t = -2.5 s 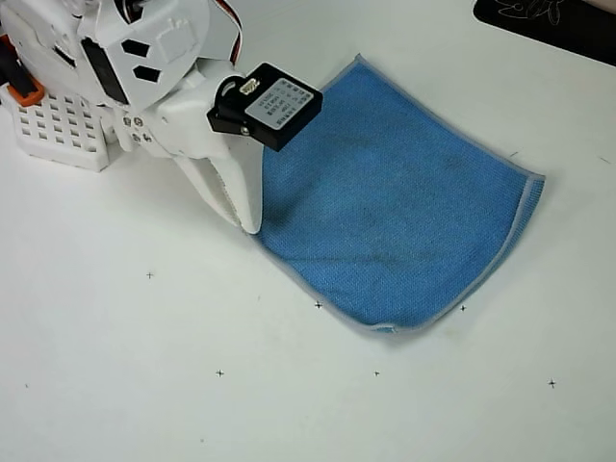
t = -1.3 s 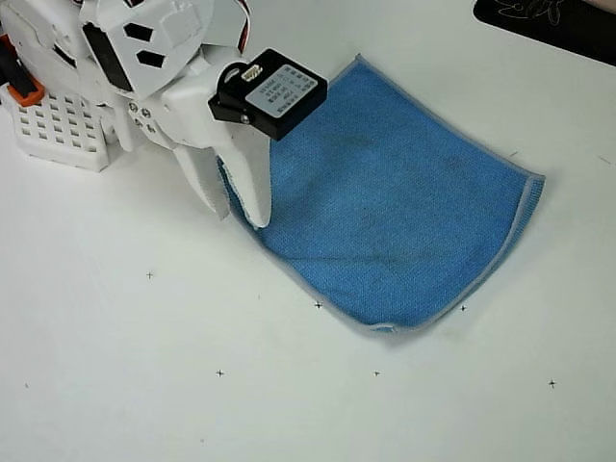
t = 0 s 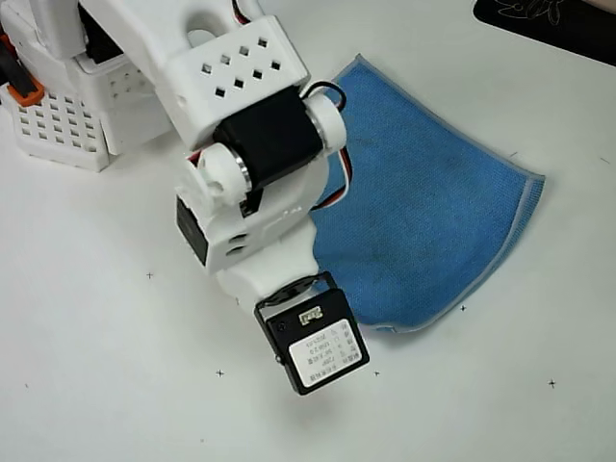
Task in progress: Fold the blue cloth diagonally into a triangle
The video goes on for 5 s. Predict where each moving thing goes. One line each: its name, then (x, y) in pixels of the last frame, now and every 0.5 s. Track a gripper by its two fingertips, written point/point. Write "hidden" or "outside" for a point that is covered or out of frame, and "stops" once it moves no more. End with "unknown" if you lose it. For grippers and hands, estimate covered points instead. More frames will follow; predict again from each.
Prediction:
blue cloth: (374, 195) (374, 195) (374, 195) (374, 195) (375, 196) (375, 196) (375, 196) (379, 200) (385, 208) (380, 207) (379, 207)
gripper: (245, 302)/(226, 259) (287, 314)/(265, 271) (315, 315)/(291, 273) (340, 334)/(312, 293) (339, 337)/(310, 297) (368, 349)/(334, 312) (398, 350)/(363, 314) (418, 354)/(383, 320) (419, 351)/(419, 351) (398, 338)/(398, 338) (398, 338)/(398, 338)

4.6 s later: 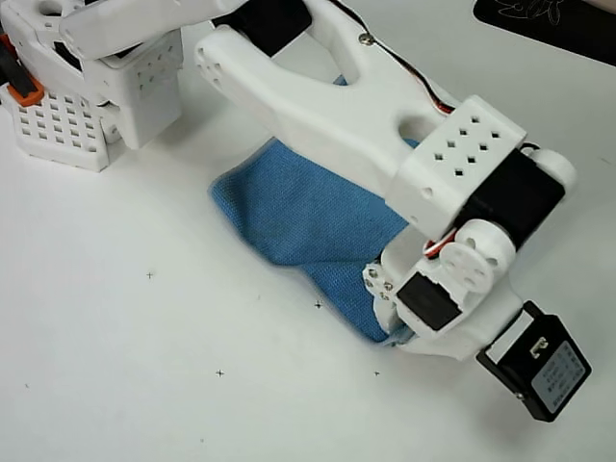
blue cloth: (379, 207) (379, 207) (386, 214) (383, 211) (382, 203) (379, 201) (372, 198) (366, 195) (370, 180) (374, 170) (370, 171)
gripper: (398, 338)/(398, 338) (399, 338)/(399, 338) (424, 345)/(424, 345) (412, 319)/(412, 319) (403, 283)/(403, 283) (417, 282)/(417, 282) (452, 258)/(452, 258) (394, 220)/(394, 220) (411, 177)/(411, 177) (386, 142)/(386, 142) (383, 133)/(383, 133)

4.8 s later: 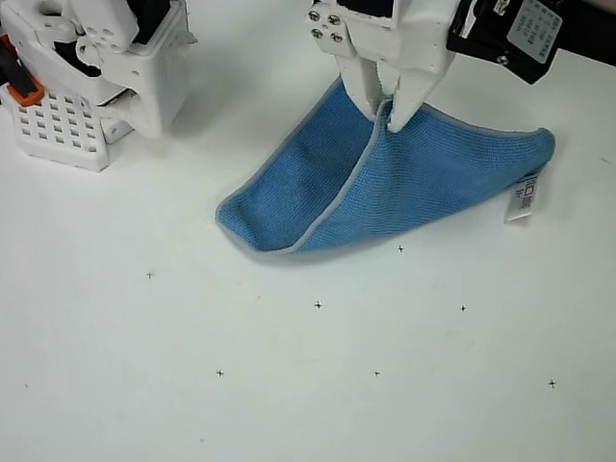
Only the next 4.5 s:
gripper: (387, 130)/(387, 130) (380, 139)/(380, 139) (358, 118)/(358, 118) (329, 104)/(329, 104) (324, 110)/(320, 107) (333, 110)/(301, 88) (312, 156)/(277, 132) (219, 182)/(187, 156) (233, 182)/(197, 162) (261, 198)/(229, 190)

